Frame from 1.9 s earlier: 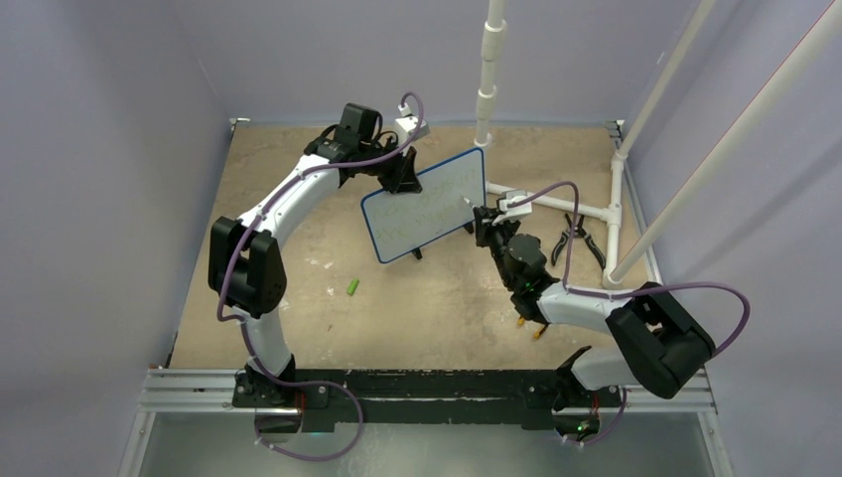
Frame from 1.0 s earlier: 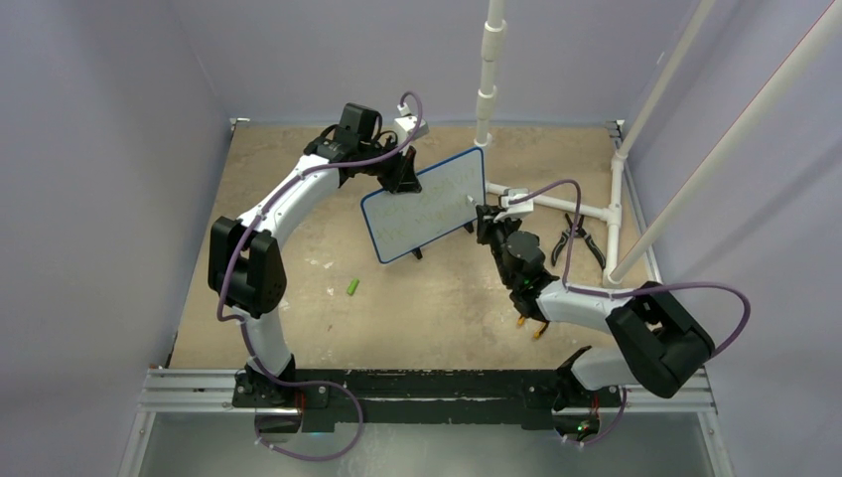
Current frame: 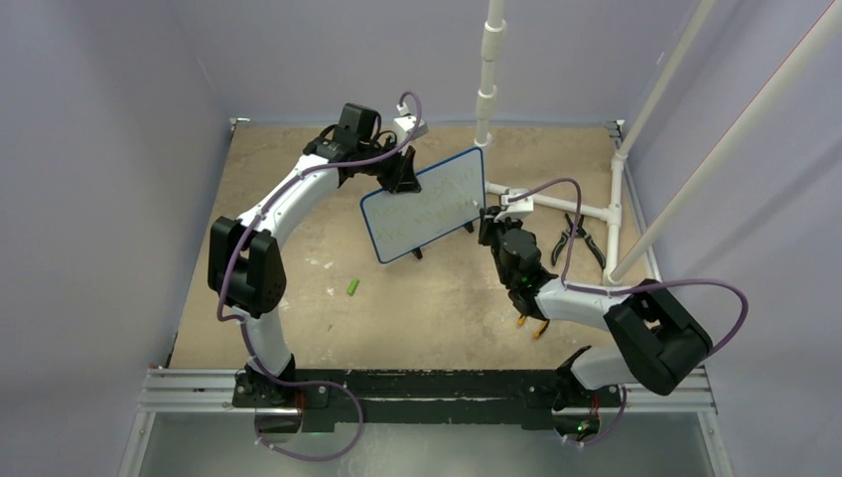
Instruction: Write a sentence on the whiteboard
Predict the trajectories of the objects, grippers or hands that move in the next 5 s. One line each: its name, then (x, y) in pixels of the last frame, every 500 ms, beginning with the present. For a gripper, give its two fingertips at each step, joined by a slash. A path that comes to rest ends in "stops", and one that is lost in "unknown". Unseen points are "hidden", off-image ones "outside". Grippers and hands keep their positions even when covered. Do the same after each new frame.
white marker pen: (487, 215) (493, 211) (492, 210) (491, 210) (492, 207) (492, 210) (491, 218) (495, 210) (501, 214) (501, 220) (502, 223)
robot's left gripper: (420, 187)/(421, 189) (420, 187)/(421, 188) (419, 187)/(420, 188) (419, 187)/(420, 188) (419, 187)/(420, 188) (419, 187)/(420, 188) (418, 186)/(419, 187) (417, 186)/(418, 187) (398, 169)/(416, 184) (344, 144)/(377, 157) (320, 261)/(348, 258)
robot's right gripper: (483, 207)/(486, 207) (490, 200)/(492, 200) (485, 198)/(488, 198) (485, 203)/(488, 203) (487, 194)/(490, 194) (486, 198)/(489, 198) (483, 213)/(486, 213) (483, 202)/(486, 202) (498, 210)/(501, 209) (498, 213)/(501, 213) (505, 221)/(508, 221)

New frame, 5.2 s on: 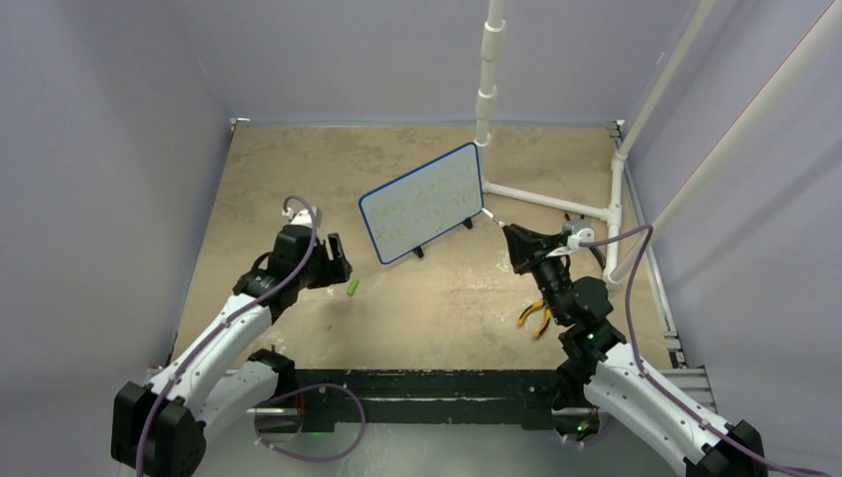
white marker pen: (504, 225) (505, 225) (505, 225) (503, 228) (498, 229) (480, 246) (459, 290) (454, 311) stops
green marker cap: (353, 286) hidden hidden hidden hidden (375, 261) (402, 297) (416, 319) (418, 323) stops
robot's left gripper: (323, 271)/(349, 267) (332, 285)/(354, 282) (340, 289)/(355, 289) (350, 287)/(352, 287) (349, 262)/(352, 262) (379, 264)/(381, 266) (404, 300)/(404, 303) (412, 319)/(412, 321) (415, 326)/(415, 329) stops
robot's right gripper: (506, 225)/(508, 224) (508, 225)/(511, 224) (509, 225)/(511, 224) (509, 225)/(511, 225) (501, 232)/(504, 231) (484, 234)/(486, 233) (462, 285)/(463, 283) (464, 301)/(465, 299) stops

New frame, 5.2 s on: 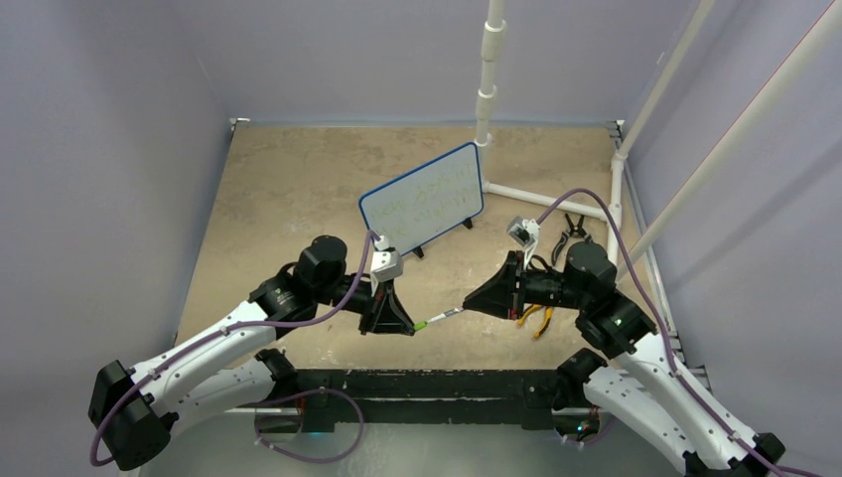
white marker pen: (451, 312) (448, 314) (443, 318) (441, 321) (441, 324) (439, 329) (441, 328) (443, 324) (442, 324) (435, 330) (430, 335)
green marker cap: (420, 325) (420, 325) (418, 329) (418, 332) (418, 334) (417, 341) (421, 338) (422, 335) (421, 335) (415, 343) (410, 347)
robot's left gripper: (415, 327)/(415, 330) (415, 327)/(415, 330) (415, 328)/(415, 331) (414, 331)/(414, 333) (416, 330)/(416, 332) (416, 306)/(420, 334) (419, 319)/(423, 348) (423, 340)/(423, 343) (423, 336)/(423, 339) (417, 342)/(418, 345) (412, 349)/(412, 351)
robot's right gripper: (463, 301)/(464, 299) (459, 302)/(460, 300) (454, 308)/(455, 306) (450, 313)/(450, 312) (449, 313)/(449, 311) (450, 319)/(450, 318) (450, 317)/(450, 315) (450, 315)/(450, 314) (447, 315)/(447, 313) (438, 323)/(438, 321) (433, 329)/(433, 327)

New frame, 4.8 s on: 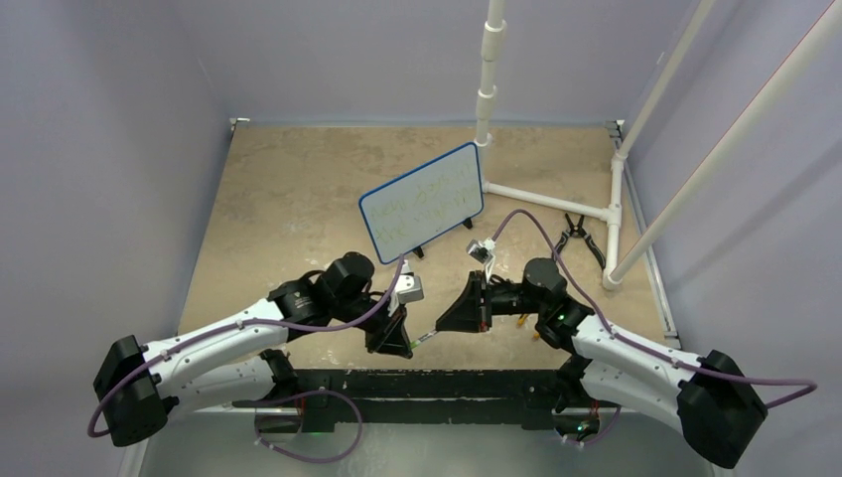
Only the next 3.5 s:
white marker pen: (432, 333) (428, 337) (426, 338) (422, 335) (434, 312) (442, 310) (447, 314) (449, 315)
green marker cap: (412, 347) (409, 348) (406, 351) (400, 348) (410, 321) (419, 318) stops
robot's left gripper: (414, 348)/(414, 351) (411, 350)/(412, 353) (409, 354)/(409, 356) (406, 351)/(407, 353) (407, 289)/(413, 322) (371, 251)/(401, 276) (331, 231)/(370, 241) (290, 228)/(335, 227)
robot's right gripper: (435, 328)/(435, 327) (431, 330)/(431, 329) (427, 333)/(427, 332) (425, 329)/(426, 328) (437, 303)/(438, 302) (441, 301)/(443, 301) (444, 288)/(469, 289) (498, 243)/(531, 250)

